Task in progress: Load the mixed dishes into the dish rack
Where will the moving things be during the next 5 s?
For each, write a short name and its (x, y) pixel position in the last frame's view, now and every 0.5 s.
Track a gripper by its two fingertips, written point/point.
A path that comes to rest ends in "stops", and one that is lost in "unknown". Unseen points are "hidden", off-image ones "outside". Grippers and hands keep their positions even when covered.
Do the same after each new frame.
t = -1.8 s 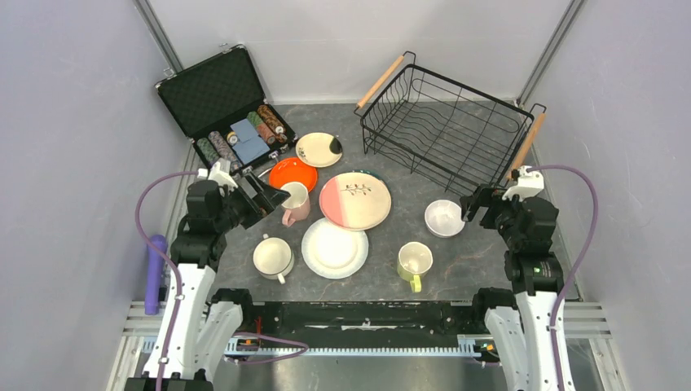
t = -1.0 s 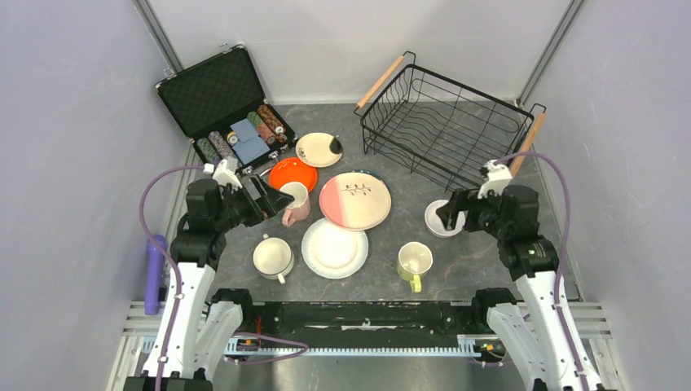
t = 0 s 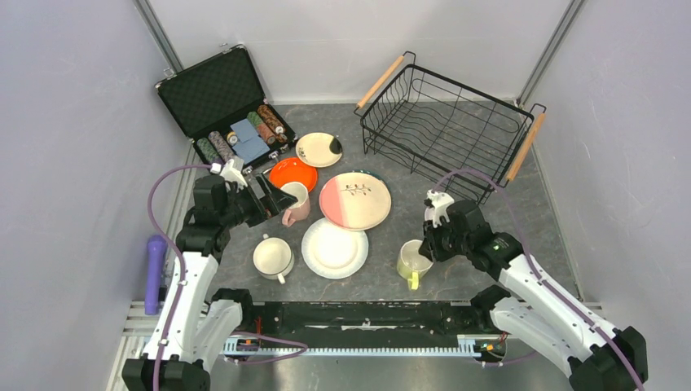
yellow-green mug: (413, 260) (402, 256) (398, 248) (399, 244) stops
small white bowl: (444, 218) hidden (446, 217) (446, 217) (446, 217) (444, 217) (443, 217) (443, 218) (441, 220) (445, 208) (433, 205)
robot's left gripper: (276, 209)/(295, 199) (279, 209)/(297, 200) (280, 209)/(298, 200) (280, 209)/(299, 200) (280, 209)/(299, 200) (282, 210)/(300, 201) (284, 211)/(301, 203) (283, 211)/(301, 202) (283, 211)/(301, 202) (307, 216)/(325, 214) (369, 210)/(389, 219)
robot's right gripper: (419, 251)/(423, 249) (409, 246)/(410, 245) (406, 237)/(408, 236) (403, 236)/(414, 230) (400, 231)/(422, 221) (431, 209)/(463, 214) (447, 218)/(472, 237) (452, 224)/(469, 240) (457, 232)/(457, 232) (463, 218)/(463, 218) (442, 197)/(442, 197)

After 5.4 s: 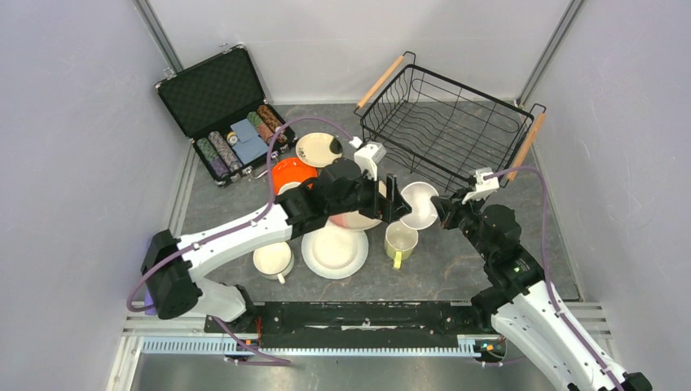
small white bowl: (419, 205) (416, 206) (411, 200) (408, 189) (409, 188) (406, 189) (386, 194) stops
robot's left gripper: (388, 201)/(410, 208) (396, 204)/(418, 214) (389, 199)/(403, 205) (384, 178)/(400, 182) (377, 179)/(392, 183) (390, 184)/(390, 184) (374, 187)/(374, 187) (377, 177)/(377, 177) stops
robot's right gripper: (433, 196)/(433, 196) (428, 196)/(428, 196) (423, 193)/(423, 193) (420, 180)/(420, 180) (431, 182)/(431, 182) (423, 183)/(427, 183) (394, 192)/(422, 174) (381, 205)/(402, 179) (388, 197)/(409, 176) (382, 210)/(396, 185) (384, 214)/(396, 191)

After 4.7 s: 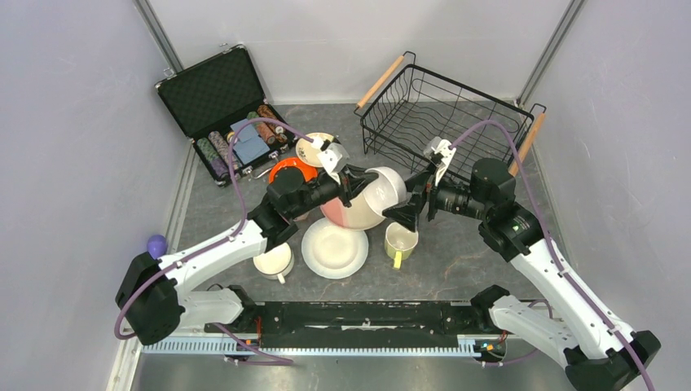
small white bowl: (384, 190) (386, 189) (387, 187) (387, 182) (404, 145) hidden hidden (481, 134) (475, 135) stops
robot's left gripper: (377, 173)/(377, 173) (382, 171)/(382, 171) (383, 172)/(383, 172) (381, 163)/(394, 180) (367, 158)/(386, 172) (346, 160)/(368, 172) (340, 184)/(359, 194) (333, 197)/(352, 208) stops
robot's right gripper: (383, 211)/(398, 187) (384, 213)/(396, 189) (387, 208)/(397, 191) (386, 198)/(400, 185) (396, 174)/(414, 165) (428, 124)/(452, 116) (454, 146)/(470, 132) (475, 148)/(488, 135) (467, 148)/(480, 133) (462, 148)/(480, 130) (456, 115)/(469, 106)

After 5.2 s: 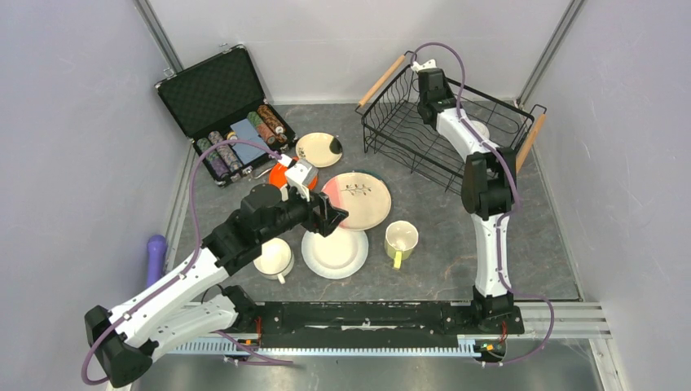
small white bowl: (474, 135) (478, 138) hidden (494, 151) stops
cream two-handled soup cup: (273, 258) (273, 258) (273, 258) (273, 258) (273, 258) (273, 256) (273, 251) (272, 242) (278, 197) (325, 149) (323, 140)
robot's left gripper: (328, 199)/(347, 212) (328, 201)/(348, 213) (329, 201)/(348, 214) (305, 203)/(330, 210) (247, 229)/(275, 215) (244, 260)/(263, 244) (257, 262)/(259, 261) (254, 254)/(256, 253) (271, 204)/(272, 203) (328, 138)/(329, 138) (331, 123)/(331, 124)
robot's right gripper: (456, 104)/(459, 103) (464, 126)/(464, 126) (475, 131)/(476, 131) (429, 108)/(444, 102) (403, 152)/(434, 137) (406, 174)/(436, 157) (407, 177)/(437, 160) (400, 185)/(426, 166) (372, 208)/(385, 187) (366, 200)/(373, 185) (368, 188)/(369, 176)

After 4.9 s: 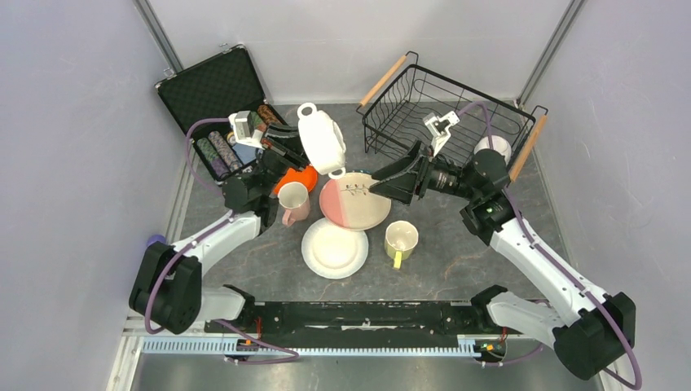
cream two-handled soup cup: (322, 140) (329, 140) (330, 139) (327, 133) (335, 128) (389, 85) (447, 110) (455, 131) (457, 143) (460, 136) (463, 132)
robot's left gripper: (330, 123)/(330, 124) (339, 125)/(339, 126) (340, 124)/(340, 125) (337, 121)/(337, 122) (338, 121)/(338, 129) (325, 152)/(329, 158) (298, 189)/(316, 196) (291, 198)/(314, 200) (286, 196)/(311, 201) (285, 198)/(311, 204) (286, 201)/(312, 206)
robot's right gripper: (370, 187)/(372, 175) (346, 190)/(347, 180) (333, 175)/(333, 170) (331, 168)/(331, 167) (337, 163)/(338, 163) (391, 112)/(394, 111) (457, 137)/(460, 137) (464, 153)/(466, 153) (461, 164)/(463, 164) (460, 151)/(462, 152) (462, 148)/(479, 152)

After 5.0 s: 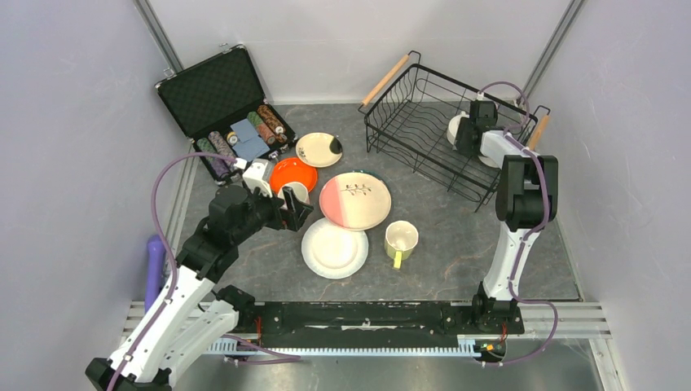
small white bowl: (493, 151) (493, 151) (498, 149) (498, 149) (498, 149) (496, 152) (493, 163) (494, 199) stops
cream two-handled soup cup: (463, 132) (462, 134) (462, 134) hidden hidden (459, 133) (459, 141) (470, 168) hidden (470, 170) (470, 170)
black wire dish rack: (452, 129) (452, 129) (452, 129) (450, 129) (450, 129) (450, 132) (452, 143) (462, 160) stops
robot's left gripper: (286, 201)/(312, 206) (285, 202)/(310, 209) (290, 204)/(314, 216) (290, 204)/(314, 215) (290, 204)/(314, 216) (292, 205)/(315, 217) (292, 205)/(315, 217) (291, 205)/(315, 217) (291, 218)/(315, 218) (291, 251)/(312, 240) (291, 253)/(311, 241)
robot's right gripper: (462, 148)/(478, 152) (448, 127)/(474, 129) (407, 138)/(430, 127) (399, 142)/(419, 128) (399, 129)/(421, 116) (396, 150)/(411, 138) (400, 160)/(400, 160) (405, 169)/(405, 169) (396, 159)/(416, 146) (383, 163)/(402, 151) (356, 190)/(371, 178)

